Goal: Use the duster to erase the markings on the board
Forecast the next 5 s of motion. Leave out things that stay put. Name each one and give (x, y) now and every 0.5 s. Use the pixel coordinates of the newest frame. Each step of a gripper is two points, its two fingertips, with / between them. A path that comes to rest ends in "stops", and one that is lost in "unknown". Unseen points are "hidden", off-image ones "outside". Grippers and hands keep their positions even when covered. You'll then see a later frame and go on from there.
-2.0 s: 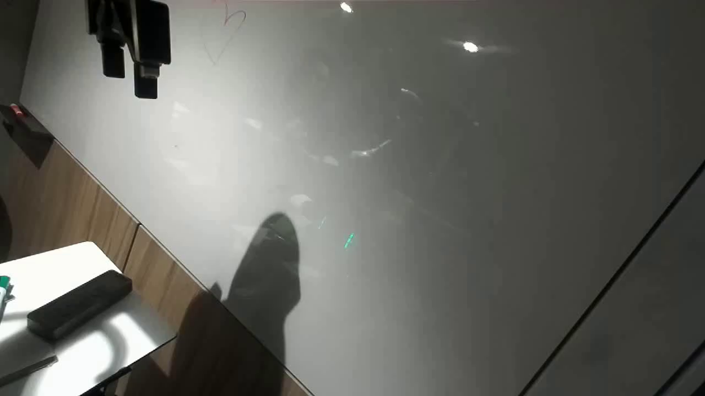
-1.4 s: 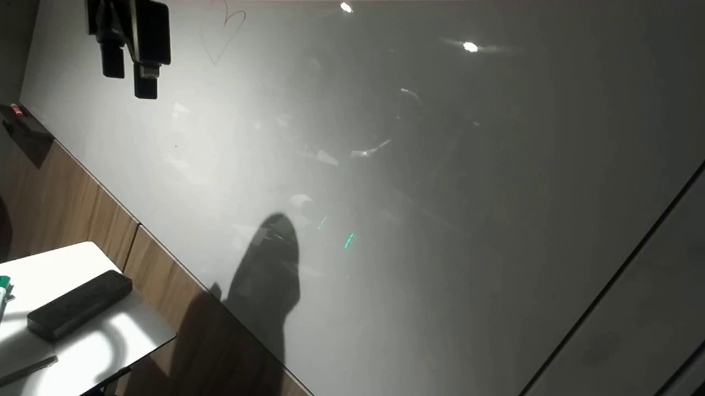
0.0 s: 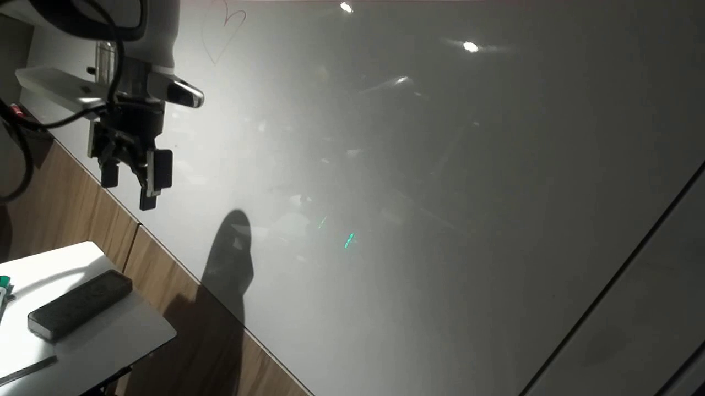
black duster: (80, 305) (80, 305) (80, 305) (79, 301) (89, 266) (92, 271) (96, 276) (98, 282) (90, 293) (82, 304) (77, 310)
gripper: (147, 208)/(111, 188) (133, 277)/(94, 255) (106, 317)/(65, 295) (93, 330)/(66, 318) (101, 286)/(96, 284) (135, 260)/(131, 259) (132, 292)/(127, 291) (105, 309)/(98, 307) (111, 309)/(81, 298) (121, 294)/(80, 276) (136, 289)/(94, 271)

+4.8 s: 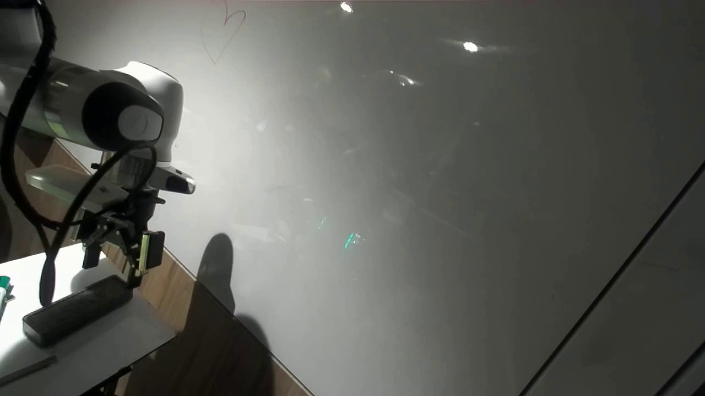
black duster: (77, 310) (77, 310) (77, 310) (77, 309) (75, 305) (95, 250) (128, 161) (162, 72) (189, 34) (212, 23) (223, 20)
gripper: (132, 287)/(91, 269) (128, 294)/(84, 275) (115, 298)/(67, 278) (101, 311)/(52, 291) (88, 316)/(59, 304) (107, 273)/(80, 263) (155, 172)/(132, 162) (185, 66)/(165, 57) (186, 30)/(168, 20) (218, 26)/(202, 19) (233, 23)/(217, 16)

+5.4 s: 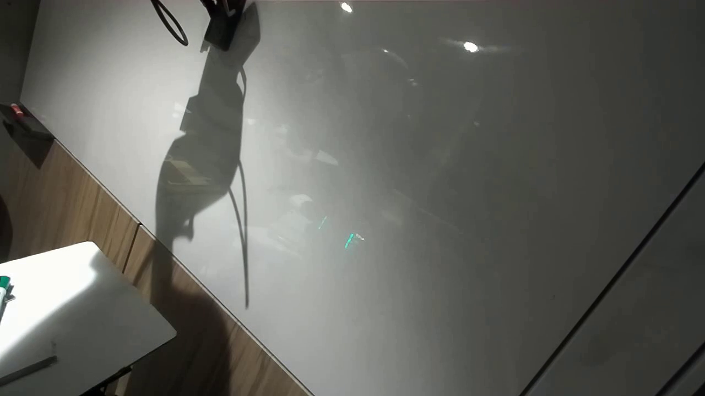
black duster: (226, 21) (220, 65) (218, 94) (223, 93) (234, 54) (246, 3) (211, 3) (193, 16) (195, 24) (205, 27) (228, 42)
gripper: (232, 26)/(216, 20) (225, 67)/(210, 61) (223, 106)/(208, 101) (226, 103)/(212, 98) (245, 60)/(231, 57) outside (220, 1)/outside (191, 18)/(176, 12) (196, 28)/(181, 23) (212, 33)/(198, 29) (238, 50)/(224, 46)

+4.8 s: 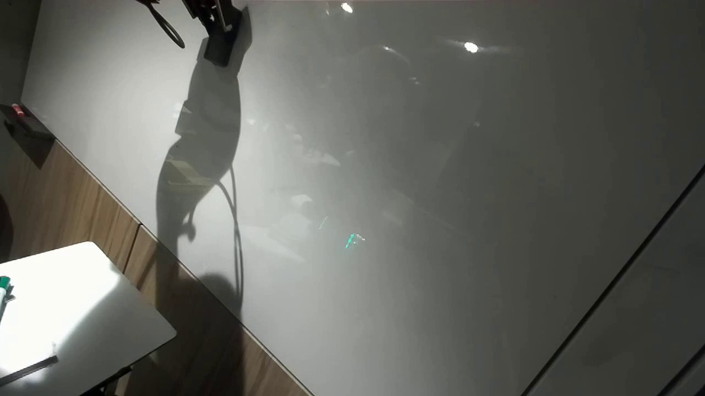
black duster: (224, 36) (233, 51) (220, 57) (201, 59) (198, 44) (206, 22) (217, 19) (241, 39) (192, 121) (146, 184) (100, 243)
gripper: (231, 42)/(216, 39) (240, 57)/(225, 53) (227, 63)/(213, 59) (205, 68)/(191, 63) (203, 49)/(189, 45) (212, 23)/(198, 21) (224, 23)/(209, 20) (248, 43)/(233, 40) (204, 124)/(188, 120) (160, 207)/(143, 201) (111, 249)/(93, 241)

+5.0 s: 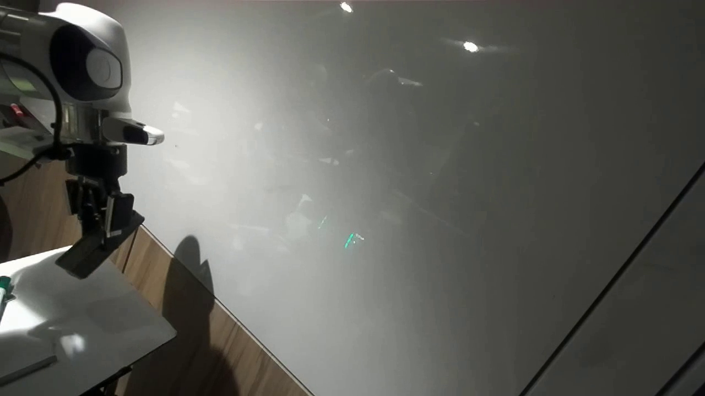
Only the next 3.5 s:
black duster: (100, 243) (66, 282) (65, 303) stops
gripper: (111, 249)/(93, 241) (74, 288)/(57, 278) (78, 296)/(55, 280) (97, 274)/(70, 255) (115, 211)/(88, 195) (101, 148)/(66, 135) (84, 129)/(46, 115) (83, 129)/(45, 115)

